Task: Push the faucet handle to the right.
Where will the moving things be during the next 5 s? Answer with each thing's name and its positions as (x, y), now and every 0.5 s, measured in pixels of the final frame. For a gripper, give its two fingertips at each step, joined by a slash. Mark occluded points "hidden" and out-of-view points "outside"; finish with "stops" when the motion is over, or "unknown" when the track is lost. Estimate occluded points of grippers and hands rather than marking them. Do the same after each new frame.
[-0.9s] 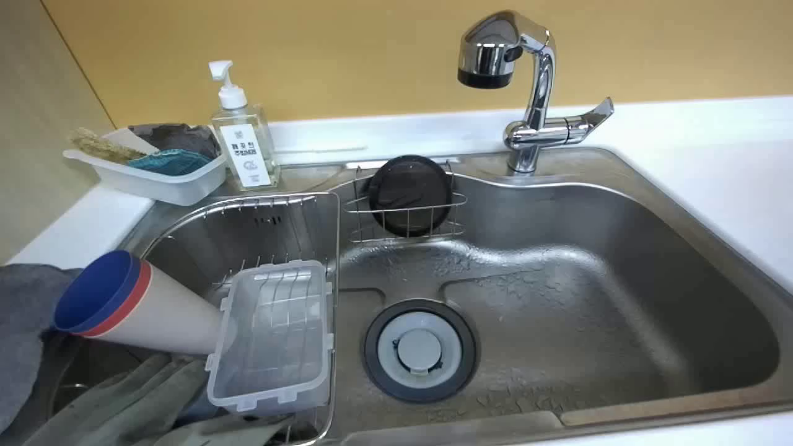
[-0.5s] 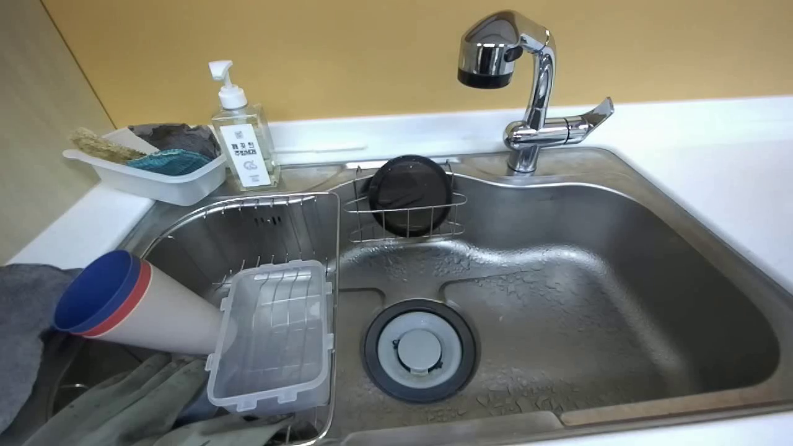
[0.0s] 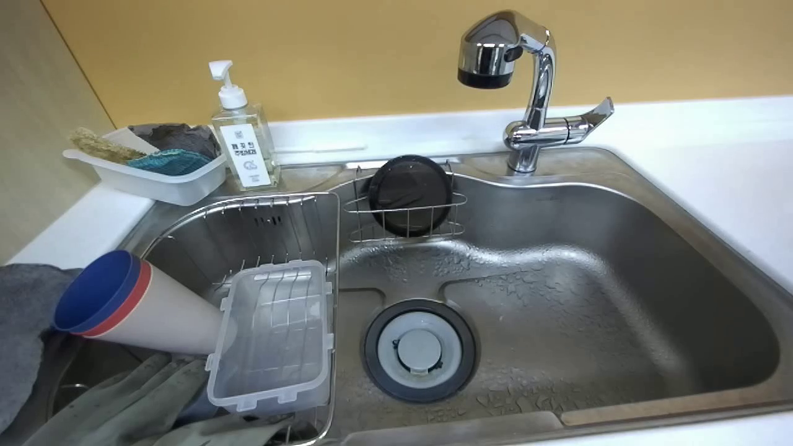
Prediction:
black robot gripper: outside outside outside outside outside (661, 78)/(755, 81) (620, 92)/(698, 99) (601, 100)/(670, 106) (591, 114)/(655, 120) (601, 115)/(665, 121) (606, 115)/(670, 120)

